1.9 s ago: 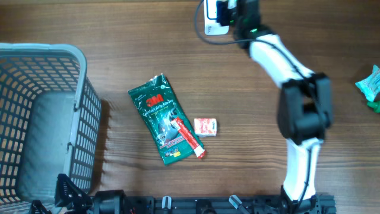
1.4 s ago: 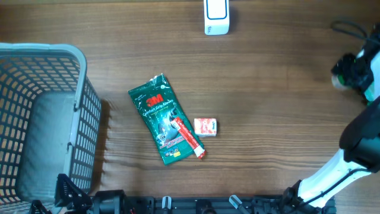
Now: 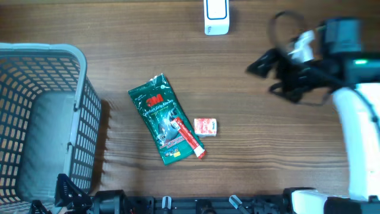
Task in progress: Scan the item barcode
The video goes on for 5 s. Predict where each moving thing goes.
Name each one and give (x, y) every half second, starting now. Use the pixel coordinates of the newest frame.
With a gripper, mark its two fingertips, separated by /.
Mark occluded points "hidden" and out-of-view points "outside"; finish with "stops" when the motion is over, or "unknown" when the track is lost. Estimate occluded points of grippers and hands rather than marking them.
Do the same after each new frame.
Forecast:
small pink tissue pack: (205, 127) (205, 127) (203, 129) (202, 129) (181, 111) (182, 131) (182, 133) (179, 128) (191, 105) (218, 75) (239, 44)
robot's right gripper: (248, 71)/(269, 89) (200, 122)/(213, 140) (202, 126)/(209, 139) (201, 130)/(205, 136) (191, 117)/(192, 117) (184, 135)/(184, 135) (185, 137)/(184, 136) (185, 137)/(184, 136) (189, 104)/(189, 104) (236, 75)/(236, 75) (249, 31)/(250, 30)

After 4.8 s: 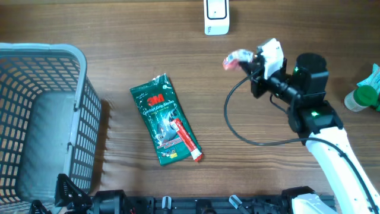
small pink tissue pack: (237, 59) (242, 21) (232, 11) (233, 7) (295, 35) (357, 62) stops
red stick sachet: (186, 140) (186, 140) (186, 140) (186, 140) (186, 140) (186, 140) (186, 140) (186, 140) (186, 140) (192, 134) (198, 129)
robot's right gripper: (243, 58)/(244, 57) (244, 18)/(245, 17) outside (237, 4)/(237, 3) (342, 37)/(343, 37) (341, 44)/(365, 59) (221, 58)/(242, 63) (192, 143)/(204, 141) (188, 146)/(198, 148) (186, 141)/(193, 143) (198, 146)/(198, 146)

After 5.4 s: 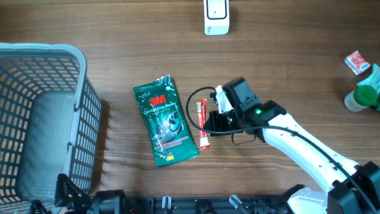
red stick sachet: (203, 124) (199, 136) (194, 147) (194, 149) (191, 153) (195, 139) (205, 132) (203, 106) (235, 24) (235, 6) (262, 13)
robot's right gripper: (205, 128)/(205, 128) (191, 146)/(191, 146) (188, 161)/(202, 149) (193, 159)/(203, 151) (194, 158)/(194, 158) (197, 138)/(197, 138) (209, 138)/(209, 138) (208, 107)/(208, 106) (240, 25)/(241, 25) (232, 5)/(232, 5) (258, 4)/(259, 4)

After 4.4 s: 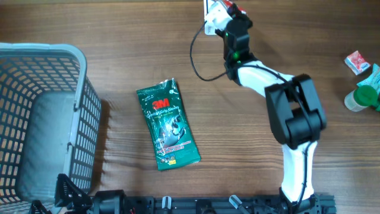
red stick sachet: (233, 6) (244, 5) (335, 42) hidden (340, 45) stops
green 3M gloves packet: (168, 125) (168, 125) (168, 125) (168, 125) (168, 125) (173, 122) (196, 111) (199, 110) (203, 109) (179, 105) (168, 107)
robot's right gripper: (232, 5)/(233, 5) (247, 5)/(247, 4) (335, 40)/(338, 38) (324, 47)/(351, 48) (211, 49)/(235, 46) (158, 128)/(183, 118) (211, 108)/(236, 106) (189, 104)/(216, 107) (199, 115)/(212, 116) (174, 119)/(175, 119) (166, 112)/(166, 112)

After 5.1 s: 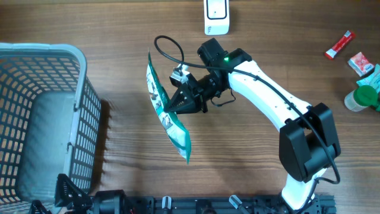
green 3M gloves packet: (168, 108) (173, 117) (172, 100) (179, 82) (193, 71) (200, 68) (206, 50) (208, 45) (208, 45) (208, 45) (207, 49)
robot's left gripper: (36, 200)/(62, 174) (36, 200)/(62, 174) (36, 200)/(62, 174) (44, 182)/(68, 165) (123, 102)/(139, 87) (167, 79)/(173, 59) (184, 77)/(178, 50) (202, 43)/(184, 22) (201, 29)/(177, 20) (208, 25)/(186, 17) (197, 18)/(196, 18)
robot's right gripper: (166, 111)/(166, 112) (167, 108)/(168, 108) (167, 93)/(167, 94) (174, 85)/(174, 85) (194, 67)/(195, 67) (197, 63)/(197, 64) (205, 31)/(205, 32) stops

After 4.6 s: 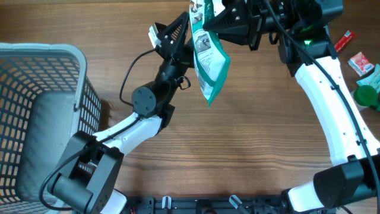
green 3M gloves packet: (208, 45) (206, 50) (205, 57) (192, 63) (176, 64) (183, 71) (205, 80) (235, 52) (248, 50) hidden hidden
robot's left gripper: (207, 22)/(187, 15) (194, 16)/(193, 16) (197, 36)/(196, 36) (174, 43)/(174, 43) (164, 47)/(165, 47) (172, 51)/(173, 51) (158, 84)/(178, 81) (142, 127)/(172, 121) (135, 134)/(165, 125) (129, 141)/(158, 130) (126, 142)/(156, 131)
robot's right gripper: (206, 31)/(206, 32) (206, 28)/(205, 33) (203, 32)/(198, 39) (209, 48)/(210, 62) (216, 83)/(215, 78) (186, 83)/(184, 80) (202, 84)/(202, 84) (224, 66)/(224, 66) (235, 59)/(236, 58) outside (213, 2)/(213, 2)

